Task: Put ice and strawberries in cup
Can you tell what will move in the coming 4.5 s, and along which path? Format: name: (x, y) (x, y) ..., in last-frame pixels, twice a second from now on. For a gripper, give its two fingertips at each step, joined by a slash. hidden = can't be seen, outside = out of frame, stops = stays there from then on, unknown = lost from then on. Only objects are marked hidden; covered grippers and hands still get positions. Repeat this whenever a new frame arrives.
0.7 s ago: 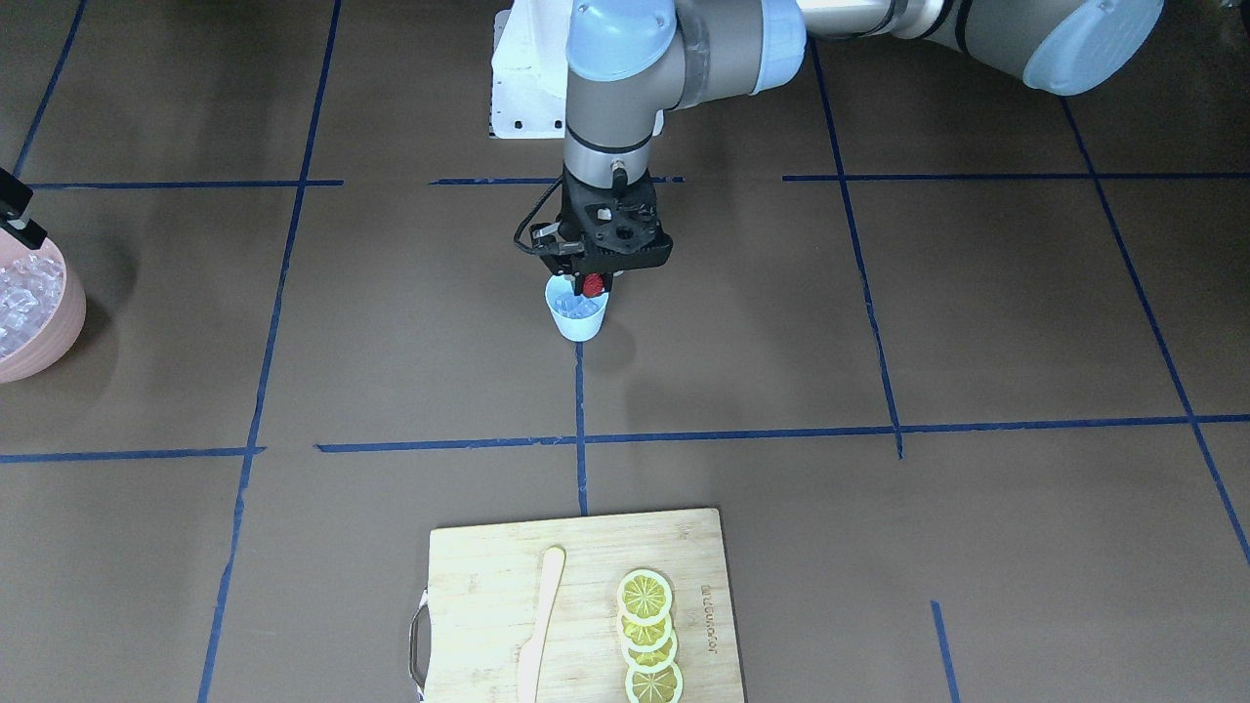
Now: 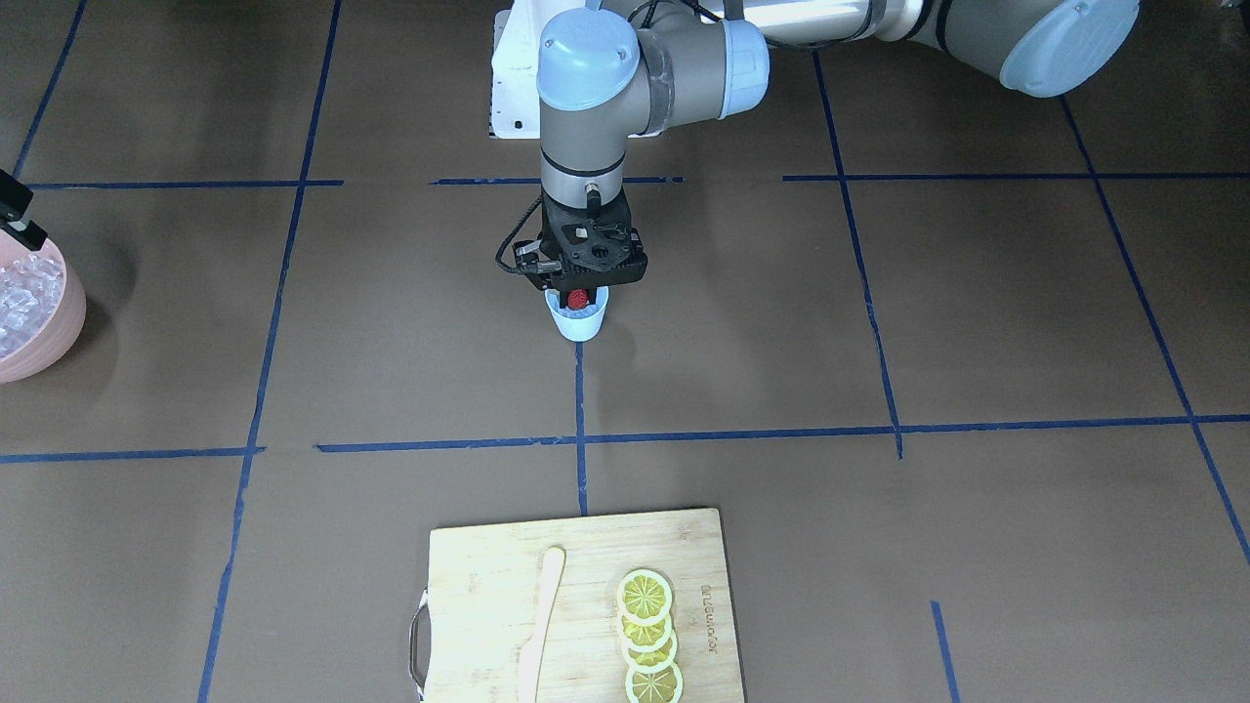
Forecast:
robot's left gripper: (590, 296)/(565, 299) (597, 289)/(572, 293) (605, 283)/(560, 289) (699, 257)/(636, 257) (1010, 275)/(937, 262) outside outside outside outside outside
robot's right gripper: (37, 244)/outside (37, 244)/outside (37, 245)/outside outside outside outside outside stops

